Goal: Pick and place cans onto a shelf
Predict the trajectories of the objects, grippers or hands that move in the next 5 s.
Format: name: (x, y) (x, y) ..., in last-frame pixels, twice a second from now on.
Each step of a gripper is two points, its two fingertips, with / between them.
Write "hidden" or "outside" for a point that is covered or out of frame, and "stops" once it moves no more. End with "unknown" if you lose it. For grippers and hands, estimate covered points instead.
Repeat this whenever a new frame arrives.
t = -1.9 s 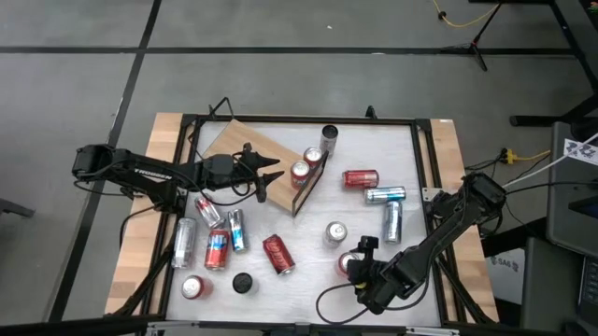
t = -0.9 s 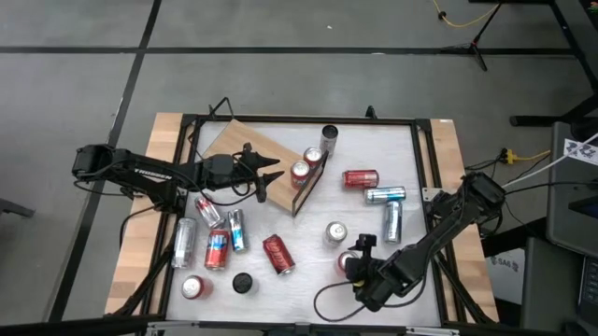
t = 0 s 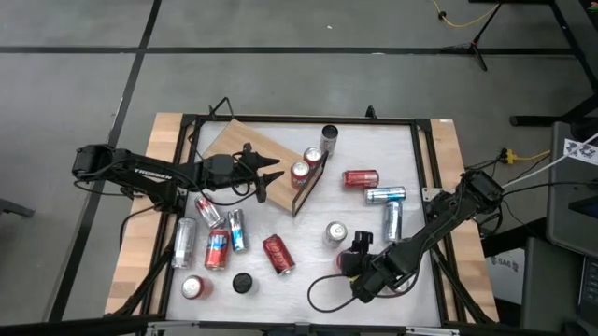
red soda can: (347, 261) (347, 261) (345, 259) (342, 254) (330, 241) (304, 204) (286, 165) (279, 140) (278, 142) stops
robot's left gripper: (281, 161)/(284, 171) (281, 161)/(284, 171) (281, 161)/(284, 171) (275, 155)/(279, 165) (260, 149)/(263, 159) (259, 151)/(263, 162) (250, 141)/(256, 151) (249, 139)/(255, 149) stops
robot's right gripper: (346, 271)/(347, 252) (345, 272)/(347, 253) (346, 272)/(346, 252) (345, 268)/(344, 248) (333, 251)/(331, 229) (308, 205)/(304, 181) (287, 165)/(285, 143) (282, 145)/(280, 127) (281, 150)/(279, 133) (281, 152)/(279, 136) (275, 148)/(276, 132)

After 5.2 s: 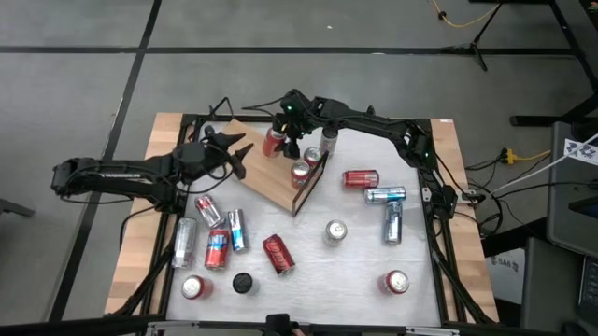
red soda can: (274, 143) (272, 144) (269, 149) (268, 155) (268, 155) (268, 155) (270, 154) (270, 154) (272, 154) (278, 154) (278, 153)
robot's left gripper: (245, 134)/(253, 142) (254, 130)/(262, 137) (257, 134)/(264, 141) (256, 135)/(262, 143) (254, 137)/(260, 145) (254, 137)/(260, 145) (254, 136)/(260, 144) (255, 137)/(261, 145) (260, 146)/(266, 154) (264, 150)/(269, 159) (264, 149)/(270, 157)
robot's right gripper: (275, 148)/(276, 132) (273, 150)/(274, 135) (271, 155)/(272, 139) (270, 161)/(272, 146) (270, 162)/(272, 145) (267, 159)/(269, 139) (273, 152)/(275, 132) (278, 147)/(280, 127) (276, 143)/(278, 122) (276, 141)/(278, 121) (276, 135)/(279, 114)

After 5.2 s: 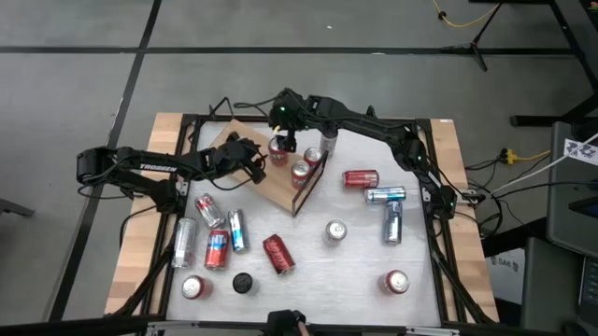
red soda can: (278, 152) (279, 152) (280, 152) (281, 152) (281, 152) (281, 152) (282, 152) (290, 153) (295, 153) stops
robot's left gripper: (261, 146)/(267, 154) (256, 136)/(263, 143) (262, 138)/(268, 146) (267, 144)/(272, 152) (265, 144)/(271, 152) (262, 142)/(268, 150) (266, 144)/(273, 151) (278, 146)/(284, 154) (279, 145)/(285, 152) (272, 138)/(279, 146) (270, 141)/(276, 150)
robot's right gripper: (277, 135)/(280, 114) (289, 140)/(291, 119) (289, 143)/(291, 122) (289, 141)/(291, 120) (291, 137)/(293, 115) (314, 136)/(317, 114) (320, 138)/(326, 117) (321, 140)/(327, 119) (319, 139)/(325, 118) (338, 150)/(345, 128) (348, 197)/(353, 174)

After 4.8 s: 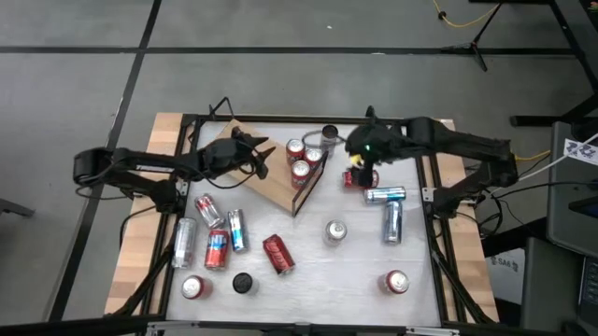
robot's left gripper: (269, 139)/(276, 147) (272, 147)/(278, 156) (274, 150)/(279, 160) stops
robot's right gripper: (348, 171)/(354, 149) (348, 226)/(347, 202) (362, 243)/(375, 224) (378, 260)/(398, 247) (384, 282)/(408, 273) (384, 285)/(409, 280) (385, 283)/(409, 278) (385, 278)/(409, 272) (383, 280)/(406, 274) stops

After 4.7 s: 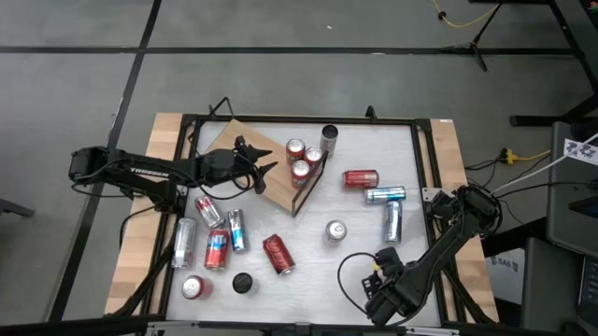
robot's right gripper: (381, 279)/(404, 272) (380, 278)/(401, 271) (379, 278)/(396, 271) (368, 268)/(383, 257) (360, 258)/(372, 245) (364, 264)/(376, 250) (364, 265)/(376, 251) (365, 268)/(382, 249) (371, 272)/(387, 251) (367, 272)/(382, 252) (372, 274)/(384, 257)

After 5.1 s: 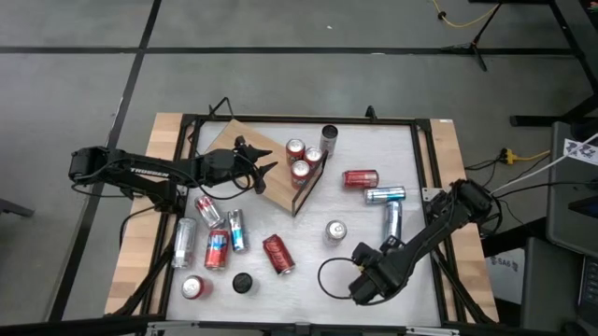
red soda can: hidden hidden hidden (290, 169) (283, 168) (277, 167) (272, 166) (276, 167) stops
robot's left gripper: (273, 152)/(278, 162) (274, 151)/(279, 161) (262, 139)/(268, 149) (251, 129)/(259, 138) (247, 129)/(255, 137) (247, 135)/(255, 143) (255, 147)/(261, 156) (259, 159)/(265, 167) (264, 163)/(269, 171) stops
robot's right gripper: (372, 274)/(383, 257) (360, 262)/(367, 241) (333, 221)/(330, 197) (303, 173)/(295, 150) (289, 157)/(282, 136) (282, 168)/(273, 149) (281, 169)/(273, 151) (283, 170)/(275, 152) stops

